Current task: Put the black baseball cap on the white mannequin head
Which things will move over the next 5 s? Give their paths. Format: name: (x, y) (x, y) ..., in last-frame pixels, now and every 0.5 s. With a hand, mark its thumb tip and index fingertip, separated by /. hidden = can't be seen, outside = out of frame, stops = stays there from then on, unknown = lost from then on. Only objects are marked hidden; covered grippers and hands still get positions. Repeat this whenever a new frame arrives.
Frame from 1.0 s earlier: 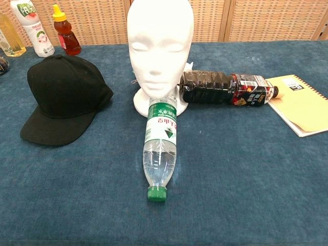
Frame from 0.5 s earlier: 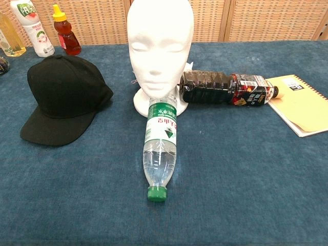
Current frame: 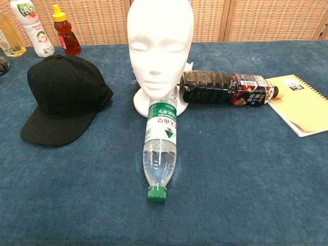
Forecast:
black baseball cap: (66, 99) (66, 99) (66, 99) (66, 99) (66, 99) (67, 98) (80, 82) (93, 67) (94, 64) (96, 57) (95, 10)
five-fingered robot hand: outside outside (3, 133)/(0, 118) (26, 147)/(10, 132) (31, 150)/(16, 136) (40, 145)/(25, 134) (57, 120)/(40, 111) (73, 89)/(63, 78) (80, 82)/(75, 71) (84, 72)/(78, 64) (77, 21)/(74, 11)

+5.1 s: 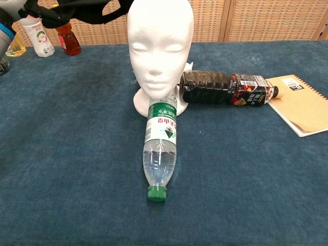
black baseball cap: (95, 1) hidden hidden (150, 0) (164, 0) (156, 5) (148, 13) (146, 14) (143, 15) stops
five-fingered robot hand: (75, 11)/(73, 0) outside outside (123, 11)/(120, 5) (129, 20)/(125, 8) (125, 22)/(120, 3) (122, 28)/(115, 1) (104, 39)/(98, 0) (83, 46)/(88, 4) (72, 56)/(87, 9) outside

